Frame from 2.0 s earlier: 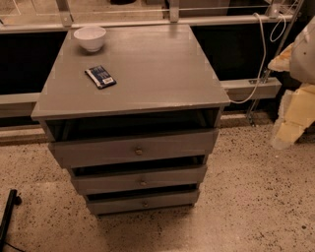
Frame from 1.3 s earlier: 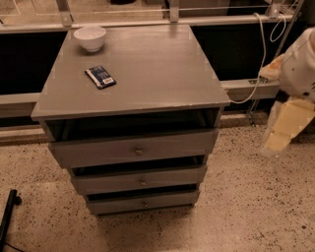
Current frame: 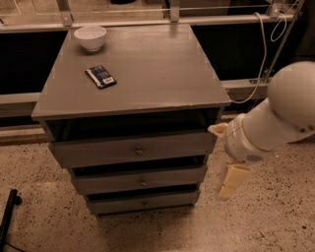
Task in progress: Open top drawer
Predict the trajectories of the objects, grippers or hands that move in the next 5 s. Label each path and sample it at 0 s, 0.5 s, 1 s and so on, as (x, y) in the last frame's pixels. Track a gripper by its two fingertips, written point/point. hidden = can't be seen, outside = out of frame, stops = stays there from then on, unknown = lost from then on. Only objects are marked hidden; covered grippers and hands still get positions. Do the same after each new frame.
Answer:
gray wooden drawer: (134, 140) (134, 140) (134, 140) (134, 140) (134, 140) (134, 140) (134, 140) (134, 141) (134, 142) (134, 147) (134, 148)
robot gripper: (208, 129)/(221, 198) (194, 137)/(206, 204) (186, 136)/(199, 197) (180, 130)/(196, 186) (175, 124)/(192, 174) (174, 126)/(188, 166) (173, 129)/(183, 158) (171, 130)/(181, 161) (170, 131)/(178, 164) (172, 140)/(183, 174) (174, 138)/(190, 184)

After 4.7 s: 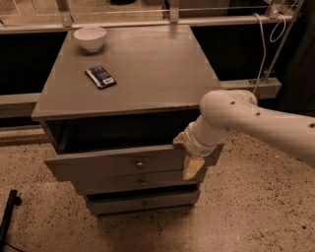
gray wooden drawer: (134, 148) (134, 148) (134, 149) (134, 150) (134, 151) (135, 157) (135, 159) (135, 159) (135, 159) (135, 164) (136, 169)
robot gripper: (173, 143)/(186, 179) (175, 135)/(192, 186) (175, 136)/(190, 182) (175, 141)/(185, 174) (174, 145)/(180, 166) (175, 155)/(185, 177) (173, 151)/(197, 191) (172, 149)/(203, 200) (173, 157)/(198, 199) (174, 167)/(197, 202) (180, 173)/(196, 197)

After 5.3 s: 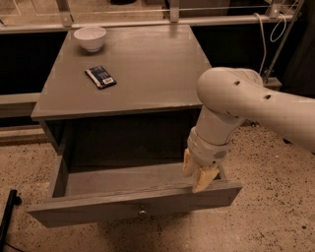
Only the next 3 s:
robot gripper: (186, 175)/(195, 191) (175, 165)/(181, 173) (166, 172)/(169, 176) (163, 180)/(165, 184) (161, 185)/(163, 188) (159, 187)/(162, 191) (157, 188)/(161, 192)

